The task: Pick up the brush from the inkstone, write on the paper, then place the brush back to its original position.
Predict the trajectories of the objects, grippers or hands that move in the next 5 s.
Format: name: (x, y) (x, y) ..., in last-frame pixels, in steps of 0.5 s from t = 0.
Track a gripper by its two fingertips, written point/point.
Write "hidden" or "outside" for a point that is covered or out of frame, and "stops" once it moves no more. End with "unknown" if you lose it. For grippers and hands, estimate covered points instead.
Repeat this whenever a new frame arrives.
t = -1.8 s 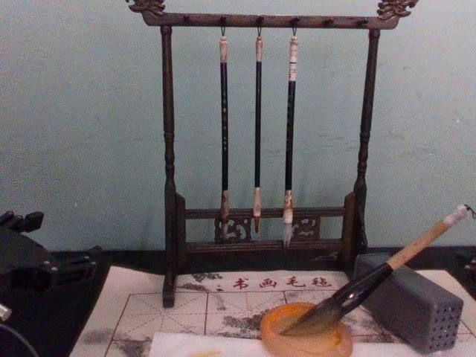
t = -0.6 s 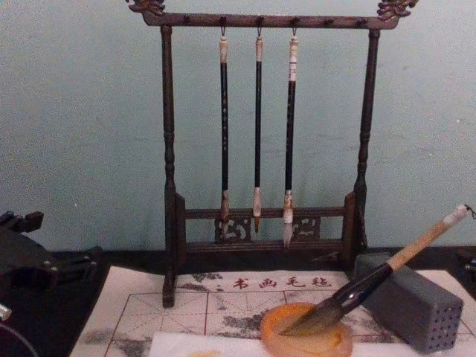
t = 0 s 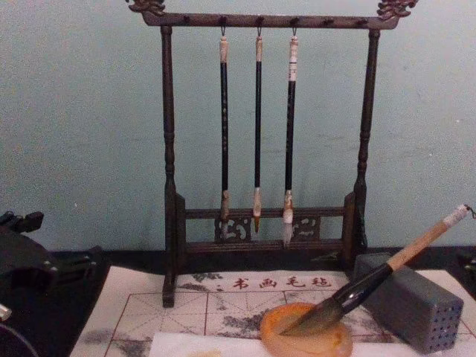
right gripper: (467, 266)/(475, 290) (467, 266)/(475, 290) (467, 266)/(475, 290) (454, 254)/(474, 283) (440, 242)/(473, 276) (423, 229)/(467, 270) (404, 218)/(457, 266) (393, 212)/(449, 267) (391, 209)/(447, 269) stops

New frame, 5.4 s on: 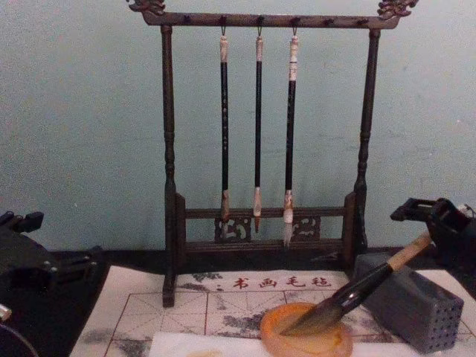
large calligraphy brush with wooden handle: (371, 278) (371, 276) (371, 275) (374, 245) (387, 220) (405, 203) (448, 228) (456, 249) (443, 259) (447, 282) (463, 307)
right gripper: (393, 216)/(439, 257) (398, 220)/(432, 250) (403, 225)/(425, 242) (406, 193)/(426, 206) (416, 157)/(437, 169) (431, 126)/(452, 138) (470, 138)/(475, 152) outside (461, 165)/(475, 179) (464, 184)/(475, 197) outside

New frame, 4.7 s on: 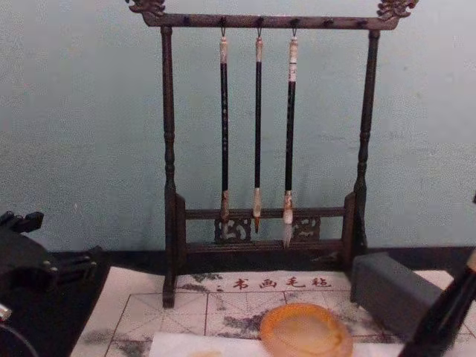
large calligraphy brush with wooden handle: (457, 299) (467, 312) (467, 311) (474, 318) hidden hidden hidden hidden hidden hidden hidden

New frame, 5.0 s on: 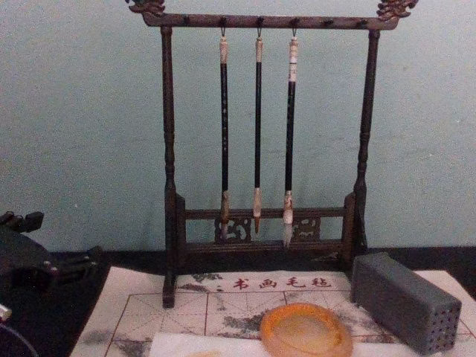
large calligraphy brush with wooden handle: hidden hidden hidden hidden hidden hidden (469, 262) (436, 232) (403, 214) (389, 229) (384, 247)
right gripper: outside outside outside outside outside outside outside outside (442, 135)/(459, 149) (425, 164)/(443, 178) (417, 186)/(435, 199)

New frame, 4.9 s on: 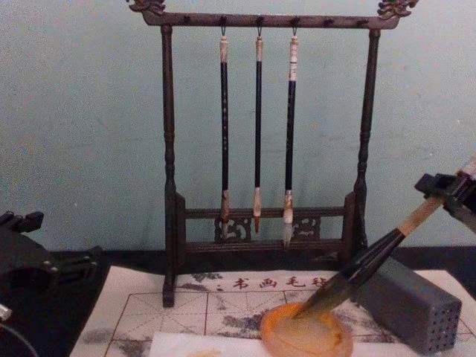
large calligraphy brush with wooden handle: (385, 245) (377, 254) (373, 261) (373, 264) (374, 267) (375, 270) (373, 272) (371, 274) (370, 275) stops
right gripper: (419, 184)/(437, 196) (407, 197)/(426, 210) (403, 206)/(422, 219) (404, 209)/(423, 222) (399, 204)/(423, 226) (392, 198)/(423, 231) (387, 196)/(424, 235) (382, 195)/(425, 239) (381, 195)/(427, 243) (391, 201)/(437, 247) (402, 208)/(446, 251)

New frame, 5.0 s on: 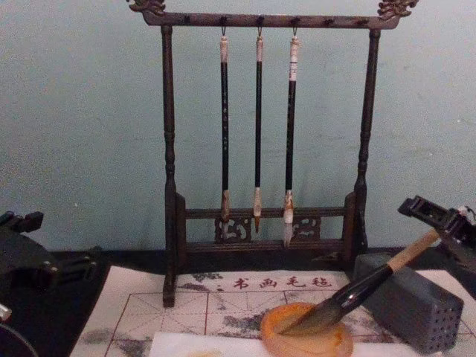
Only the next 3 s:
right gripper: (402, 208)/(446, 251) (423, 226)/(466, 269) (422, 286)/(466, 307) (411, 338)/(458, 317) (408, 350)/(457, 309) stops

